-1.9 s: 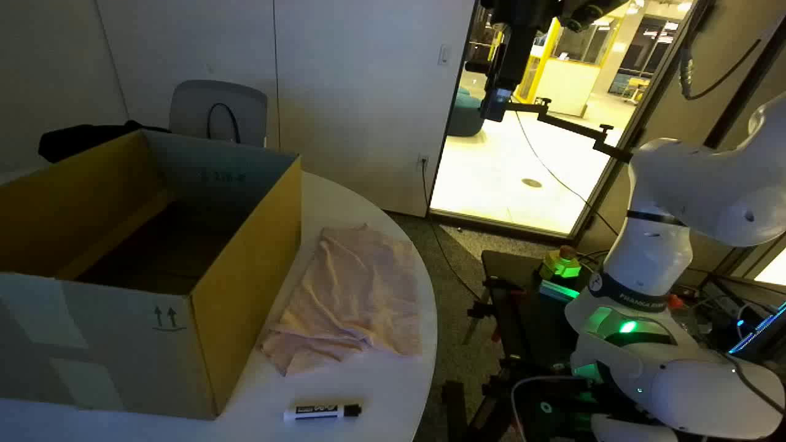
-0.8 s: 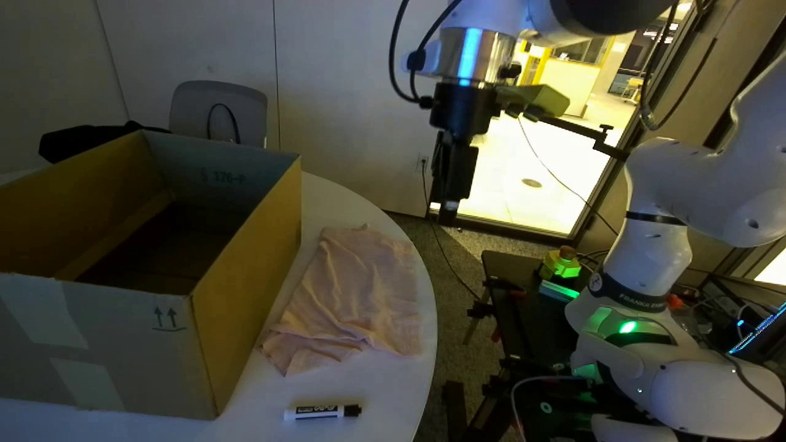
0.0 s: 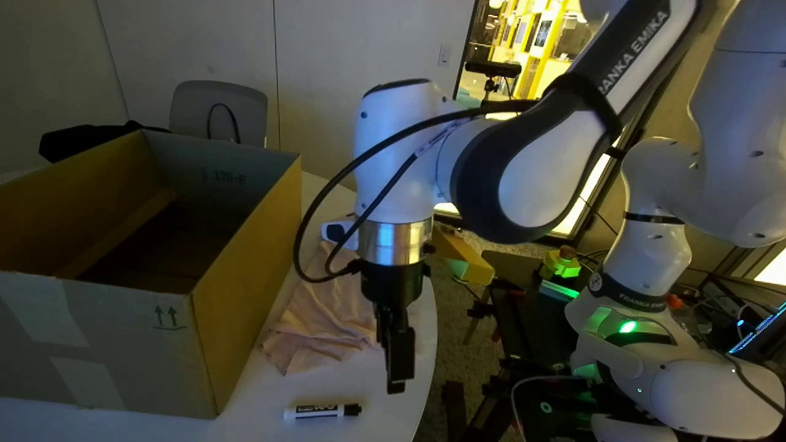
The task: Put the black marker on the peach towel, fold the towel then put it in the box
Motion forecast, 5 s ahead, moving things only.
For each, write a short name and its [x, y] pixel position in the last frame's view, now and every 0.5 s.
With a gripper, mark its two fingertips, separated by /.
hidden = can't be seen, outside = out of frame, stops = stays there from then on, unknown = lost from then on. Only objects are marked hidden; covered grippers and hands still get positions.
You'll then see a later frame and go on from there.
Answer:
black and white marker: [323, 411] [323, 411] [323, 411] [323, 411] [323, 411] [330, 417] [338, 397] [347, 340] [356, 283] [365, 278] [371, 286]
gripper: [383, 341]/[395, 388] [347, 377]/[352, 429] [337, 395]/outside [328, 390]/[333, 440] [330, 403]/[333, 435] [345, 421]/[346, 431] [343, 397]/[344, 407] [351, 309]/[350, 316] [365, 270]/[363, 276] [374, 279]/[373, 285] [382, 292]/[380, 297]

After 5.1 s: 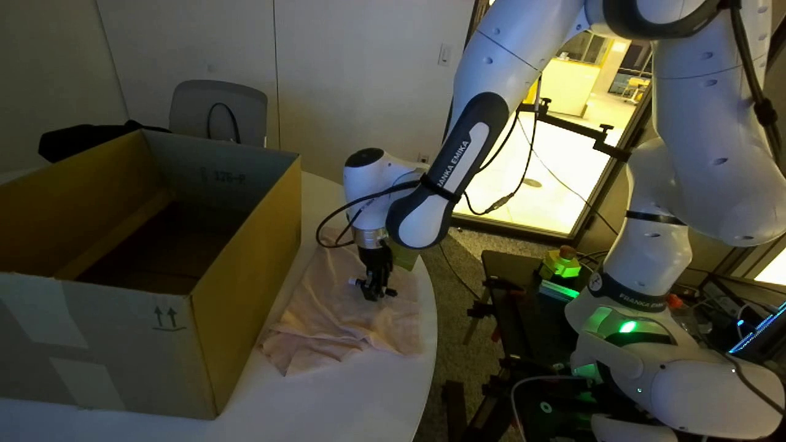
gripper: [383, 293]/[381, 297] [385, 281]/[376, 299] [383, 271]/[372, 299] [370, 297]/[360, 331] [353, 314]/[342, 350] [340, 326]/[328, 362] [332, 320]/[320, 354] [336, 324]/[326, 358] [340, 338]/[335, 361] [341, 339]/[341, 341] [357, 306]/[356, 308]

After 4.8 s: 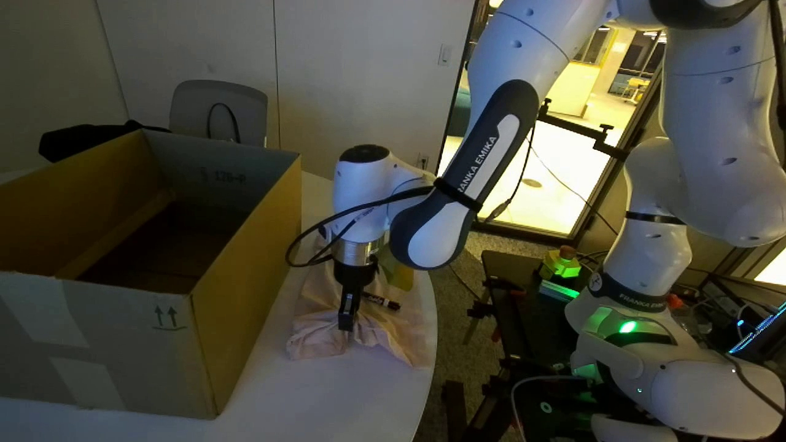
peach towel: [360, 303] [363, 291] [367, 280] [368, 275] [368, 275] [368, 275] [368, 275] [368, 275] [368, 275] [368, 274] [366, 269]
gripper: [350, 321]/[350, 323] [365, 277]/[365, 279] [377, 260]/[376, 262] [389, 264]/[383, 276] [396, 240]/[378, 261] [400, 238]/[386, 254] [408, 237]/[404, 252] [405, 238]/[406, 254] [387, 237]/[394, 254] [375, 244]/[384, 262] [371, 243]/[379, 260]

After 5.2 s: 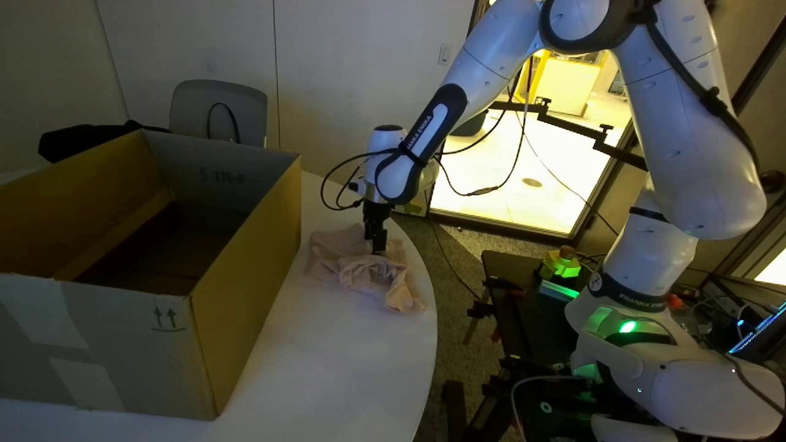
peach towel: [365, 266] [362, 263] [362, 263] [362, 262] [364, 262] [370, 265] [371, 265] [369, 271] [361, 292] [364, 308] [364, 307]
gripper: [368, 240]/[376, 258] [361, 234]/[368, 251] [356, 224]/[362, 242] [355, 228]/[360, 246] [361, 239]/[364, 248] [381, 253]/[381, 253] [376, 250]/[376, 250] [362, 260]/[362, 260] [361, 305]/[361, 305] [362, 332]/[363, 340] [368, 319]/[373, 344]

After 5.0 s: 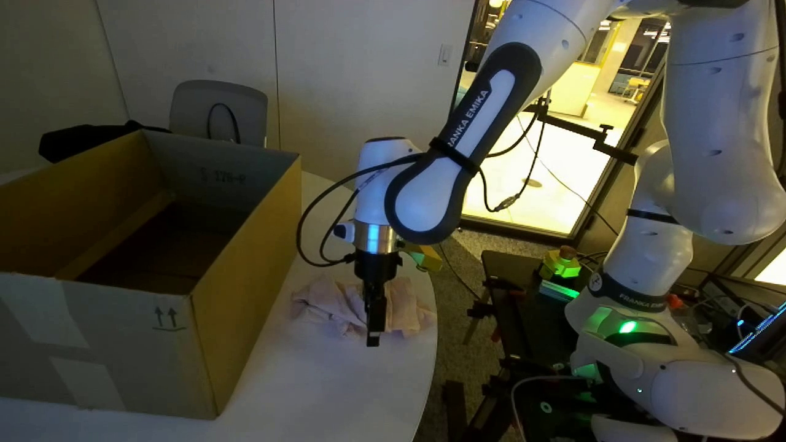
gripper: [368, 319]/[373, 344] [377, 296]/[382, 323] [382, 288]/[386, 316] [383, 300]/[387, 330] [377, 309]/[379, 338] [371, 301]/[372, 331] [360, 267]/[360, 295] [358, 270]/[359, 299] [363, 287]/[365, 315] [365, 293]/[365, 321] [365, 302]/[365, 315]

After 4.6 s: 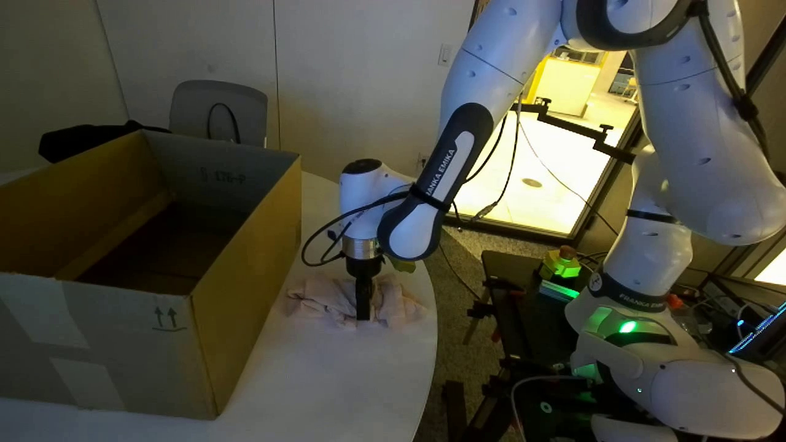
peach towel: [356, 302] [363, 290] [370, 274] [380, 223] [360, 167] [301, 144] [236, 160] [172, 175] [150, 188] [149, 231] [150, 286]
gripper: [365, 295]/[365, 321] [366, 302]/[366, 312] [380, 288]/[380, 292] [391, 238]/[391, 242] [375, 182]/[376, 186] [319, 168]/[319, 171] [253, 188]/[250, 193] [196, 197]/[189, 201] [173, 210]/[165, 214] [182, 232]/[169, 240] [187, 208]/[146, 232]

